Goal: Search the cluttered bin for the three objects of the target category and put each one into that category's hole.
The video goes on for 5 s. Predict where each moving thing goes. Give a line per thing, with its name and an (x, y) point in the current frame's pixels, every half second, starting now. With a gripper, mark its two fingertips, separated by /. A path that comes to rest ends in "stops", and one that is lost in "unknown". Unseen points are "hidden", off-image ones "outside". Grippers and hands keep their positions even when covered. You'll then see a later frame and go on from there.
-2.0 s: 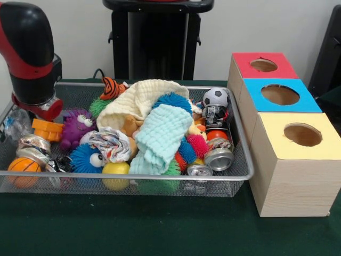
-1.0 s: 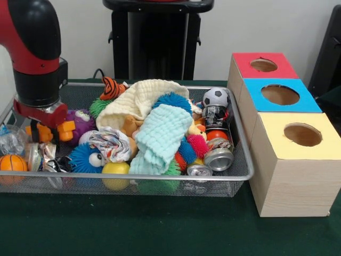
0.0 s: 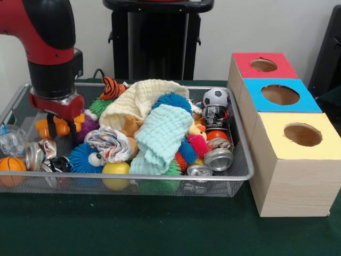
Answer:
orange toy building block: (60, 125) (49, 131) stops
purple monster toy: (84, 127) (78, 128) stops
black two-finger gripper: (53, 138)/(74, 149) (45, 114)/(64, 123) (32, 116)/(52, 125) (19, 125)/(39, 136) (12, 130)/(33, 141) (9, 130)/(29, 141) (0, 124)/(7, 135) (0, 129)/(1, 140) (0, 136)/(5, 147) (0, 132)/(1, 143) (0, 125)/(11, 133)

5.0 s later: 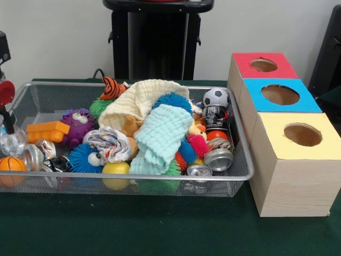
black two-finger gripper: (0, 125)/(11, 133) (13, 121)/(35, 126) (32, 123)/(54, 127) (34, 121)/(56, 126) (18, 109)/(41, 114) (7, 102)/(29, 108) (0, 107)/(13, 114) (0, 114)/(6, 122) (0, 123)/(5, 133) (0, 134)/(7, 144) (0, 138)/(6, 148)

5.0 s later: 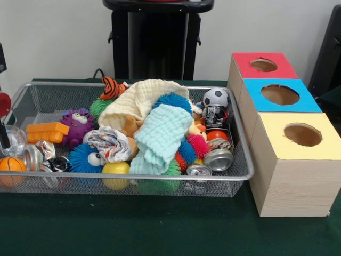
crushed silver can: (39, 155) (39, 155) (39, 155) (39, 155) (39, 155) (39, 155) (39, 155) (54, 153) (61, 151) stops
black two-finger gripper: (0, 138)/(6, 148) (0, 138)/(6, 148) (0, 138)/(6, 148) (0, 138)/(7, 148) (0, 138)/(7, 148) (0, 138)/(7, 148) (0, 138)/(9, 148) (44, 140)/(61, 144) (78, 138)/(99, 136) (87, 128)/(109, 128) (79, 96)/(102, 100)

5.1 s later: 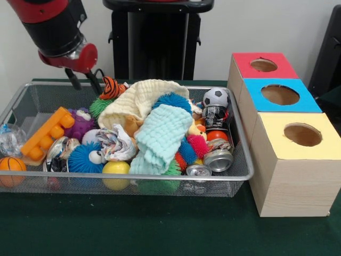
black two-finger gripper: (78, 89)/(100, 94) (47, 99)/(68, 106) (19, 124)/(39, 133) (3, 142)/(15, 153) outside outside outside outside (15, 135)/(35, 143) (21, 129)/(41, 137) (17, 131)/(35, 139)

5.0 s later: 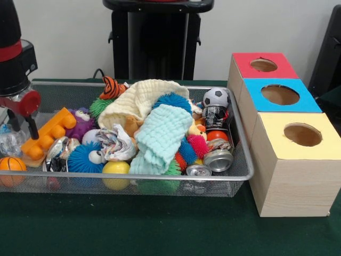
black two-finger gripper: (17, 131)/(35, 139) (12, 134)/(31, 142) (6, 131)/(23, 140) (0, 131)/(14, 139) outside outside outside (0, 146)/(2, 155) (3, 144)/(11, 153) (8, 141)/(28, 150) (8, 141)/(28, 150)

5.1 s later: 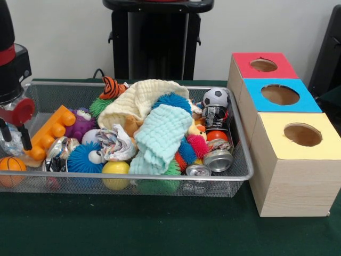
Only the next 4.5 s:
crushed clear plastic bottle: (14, 140) (14, 140) (14, 139) (14, 136) (16, 135) (20, 132) (23, 131) stops
black two-finger gripper: (7, 141)/(28, 150) (8, 141)/(28, 150) (16, 145)/(36, 154) (19, 141)/(39, 149) (8, 135)/(28, 144) (4, 135)/(25, 144) (4, 138)/(25, 147) (5, 142)/(25, 150) stops

